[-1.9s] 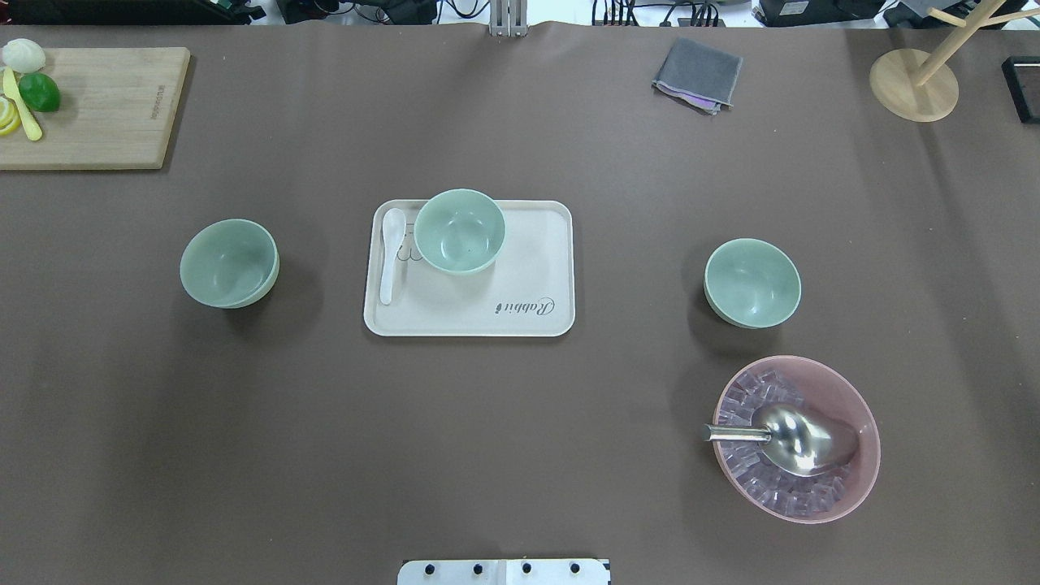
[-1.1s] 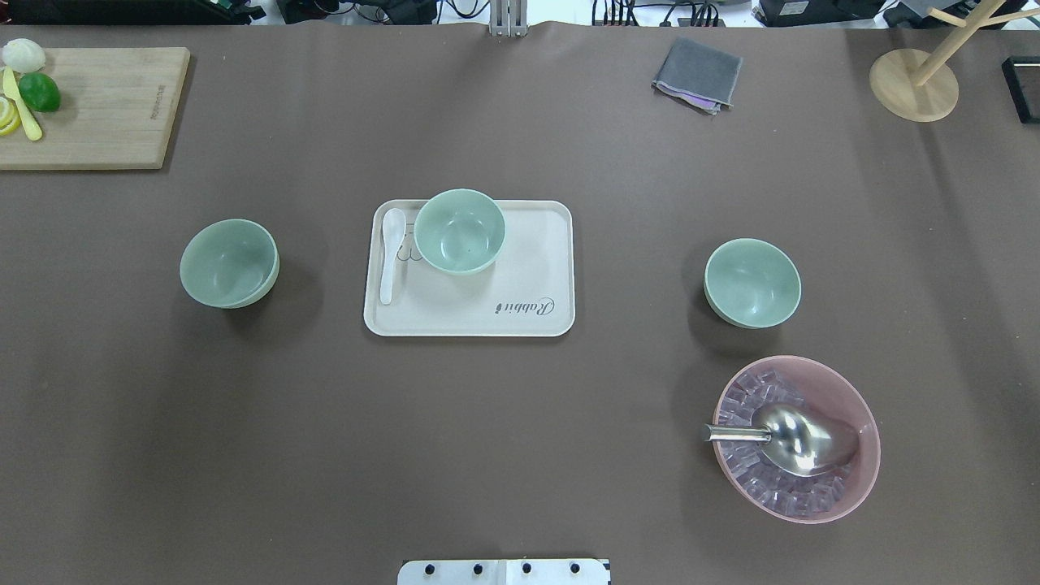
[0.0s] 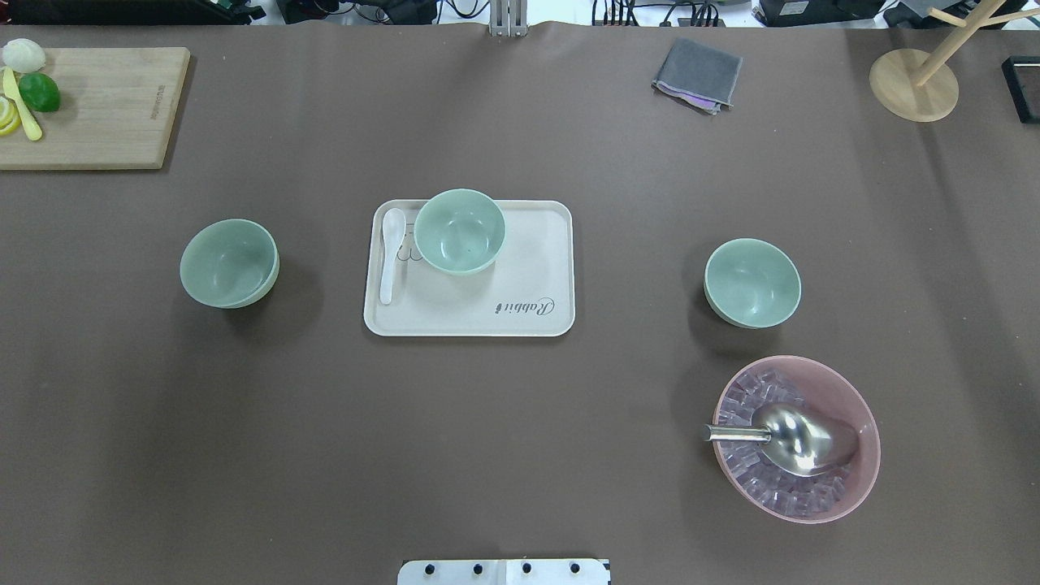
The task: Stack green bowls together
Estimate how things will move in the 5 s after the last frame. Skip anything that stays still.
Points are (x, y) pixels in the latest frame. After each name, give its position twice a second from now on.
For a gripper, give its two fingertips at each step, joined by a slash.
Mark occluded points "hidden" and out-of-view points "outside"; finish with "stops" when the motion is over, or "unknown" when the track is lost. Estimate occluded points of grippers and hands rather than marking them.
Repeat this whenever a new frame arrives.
robot's left gripper: outside outside outside outside outside outside outside outside (57, 171)/(121, 169) (140, 208)/(201, 207) (155, 239)/(211, 240)
robot's right gripper: outside outside outside outside outside outside outside (952, 161)/(1015, 155) (868, 165)/(933, 162) (839, 174)/(902, 170) (826, 178)/(889, 175)

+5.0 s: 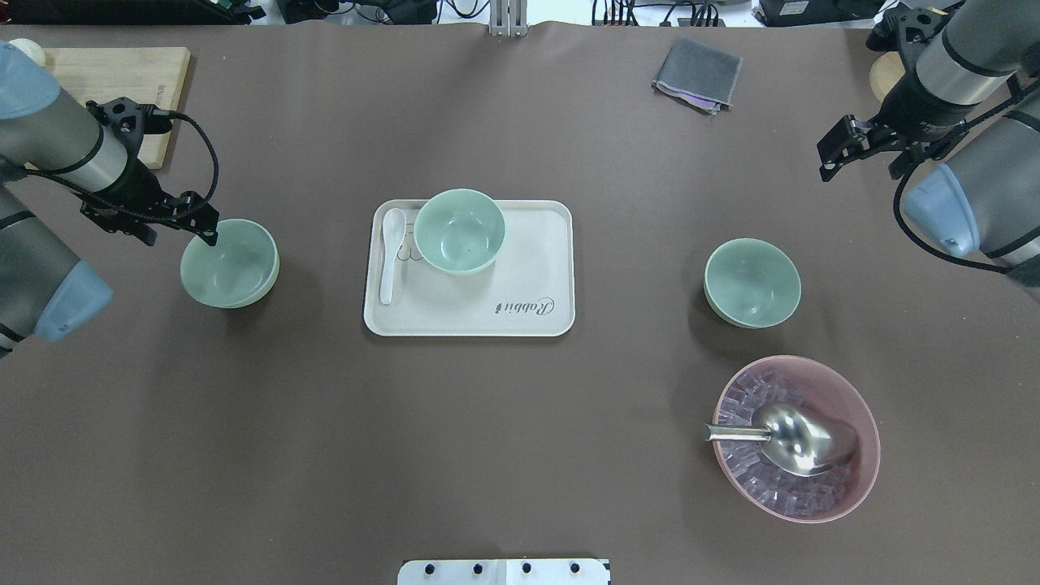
green bowl: (229, 263) (229, 263) (229, 263) (229, 263) (229, 263) (238, 260) (258, 238) (278, 223) (285, 217) stops
robot's left gripper: (155, 239)/(212, 239) (148, 253)/(199, 255) (165, 253)/(198, 255) (177, 258)/(201, 260) (183, 260)/(198, 261) (191, 259)/(193, 259) (205, 240)/(207, 240) (229, 220)/(231, 220) (238, 213)/(240, 213) stops
robot's right gripper: (826, 178)/(890, 175) (814, 182)/(877, 180) (813, 183)/(876, 181) (812, 183)/(876, 181) (812, 183)/(875, 181) (812, 183)/(876, 182) (812, 185)/(875, 183) (796, 208)/(858, 202) (770, 249)/(829, 243) (767, 272)/(820, 267) (777, 277)/(807, 274)

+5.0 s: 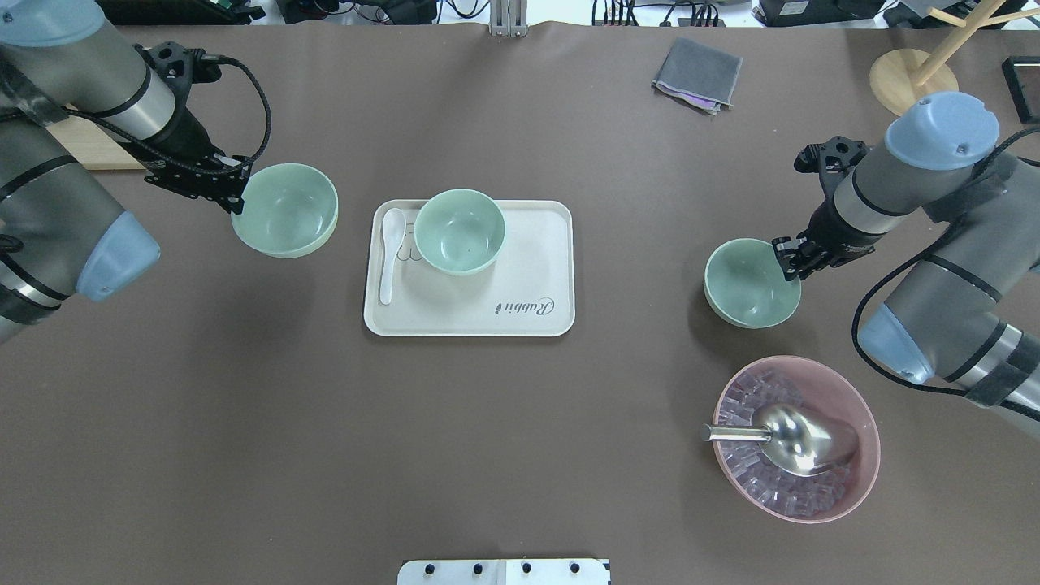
green bowl: (284, 210) (285, 209) (293, 206) (337, 200) (385, 196) (428, 206) (444, 210) (452, 212) (455, 216) stops
green bowl: (752, 283) (746, 277) (744, 261) (739, 238) (735, 220) (727, 213) stops
robot's left gripper: (236, 208)/(238, 208) (235, 207)/(237, 207) (239, 204)/(241, 204) (276, 195)/(278, 195) (338, 202)/(340, 201) (378, 212)/(381, 212) (399, 217)/(401, 216) (408, 216)/(410, 216) stops
robot's right gripper: (776, 277)/(807, 274) (789, 276)/(792, 276) (784, 267)/(787, 267) (782, 236)/(784, 236) (778, 225)/(780, 225) (771, 220)/(773, 220) stops

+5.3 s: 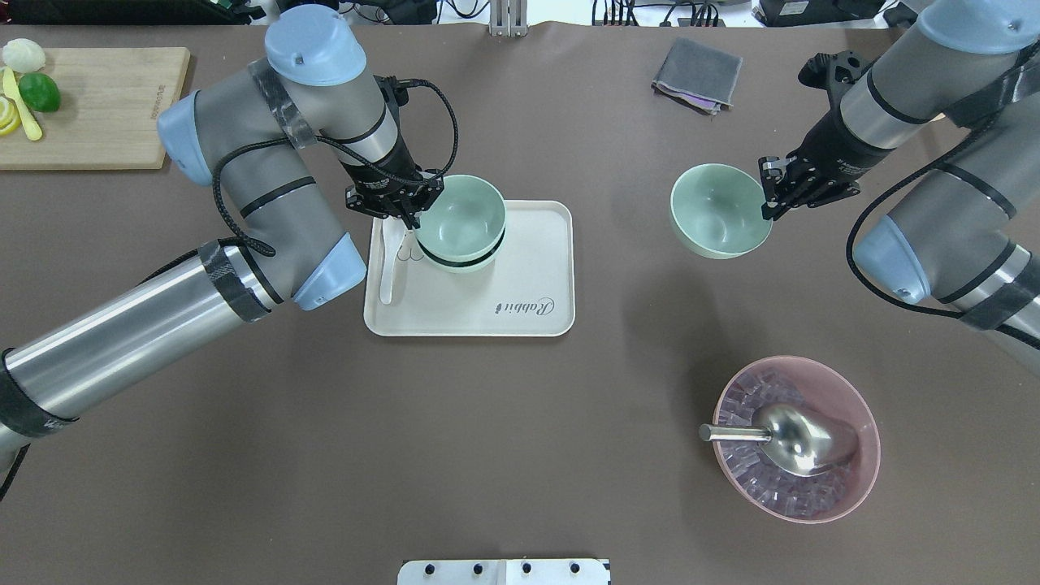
robot's left gripper: (412, 224)/(413, 223) (412, 223)/(414, 223) (411, 224)/(413, 224) (411, 225)/(412, 225) (411, 226)/(413, 226) (414, 229)/(416, 229) (412, 230)/(414, 230) (412, 231)/(414, 230) (414, 227)/(415, 227) (395, 227)/(436, 218) (375, 212)/(434, 198)

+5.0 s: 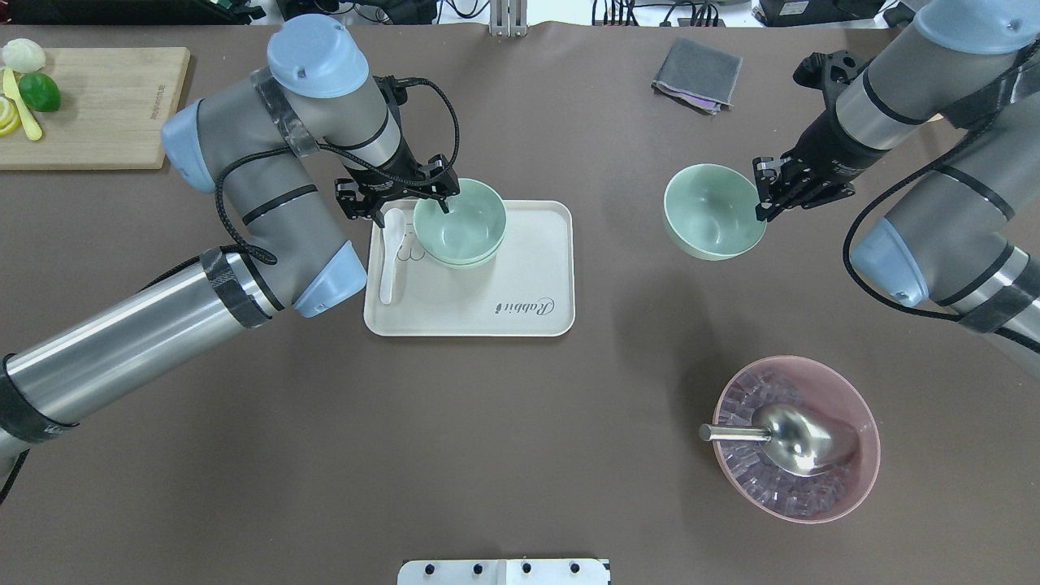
green bowl: (715, 211) (659, 199) (573, 204) (511, 201) (486, 198) (467, 202) (460, 205) stops
robot's left gripper: (376, 212)/(435, 199) (308, 197)/(368, 184) (256, 192)/(319, 183) (242, 194)/(305, 185) stops
robot's right gripper: (755, 217)/(758, 217) (721, 206)/(723, 206) (640, 212)/(643, 213) (569, 213)/(571, 213) (532, 207)/(535, 208) (514, 214)/(517, 215) (508, 213)/(511, 213) stops

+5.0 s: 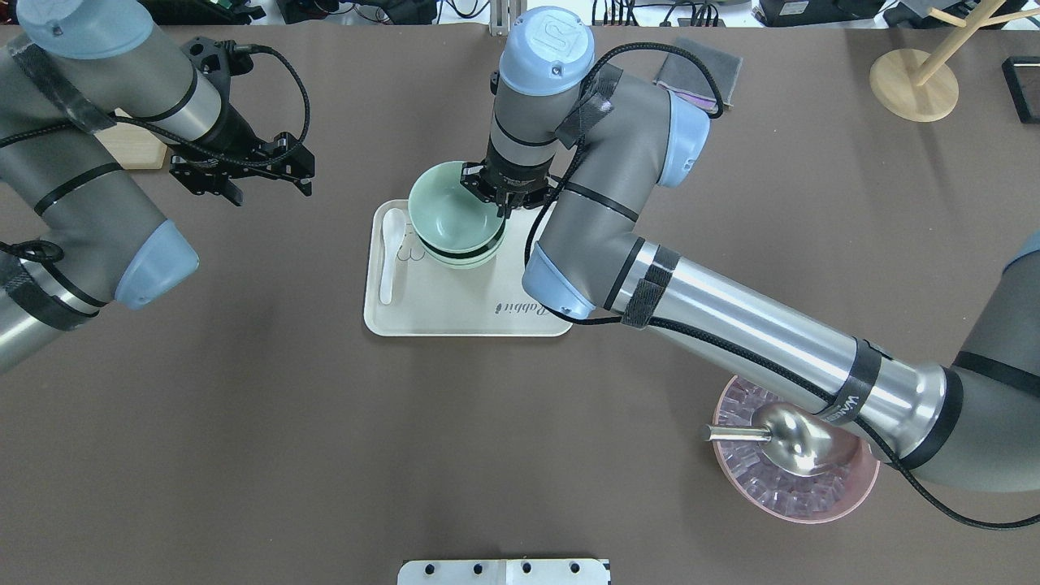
robot's left gripper: (243, 199)/(306, 190) (244, 199)/(307, 190) (244, 199)/(307, 190) (243, 198)/(306, 190) (243, 198)/(306, 189) (243, 198)/(306, 189) (243, 198)/(306, 190) (243, 198)/(306, 189) (242, 197)/(305, 188) (212, 173)/(276, 165) (78, 142)/(147, 141)
robot's right gripper: (503, 215)/(505, 215) (504, 216)/(506, 216) (506, 217)/(509, 217) (505, 219)/(507, 219) (505, 220)/(508, 221) (506, 222)/(509, 222) (507, 222)/(509, 222) (506, 222)/(509, 222) (483, 216)/(530, 221) (503, 211)/(563, 219) (618, 203)/(682, 199)

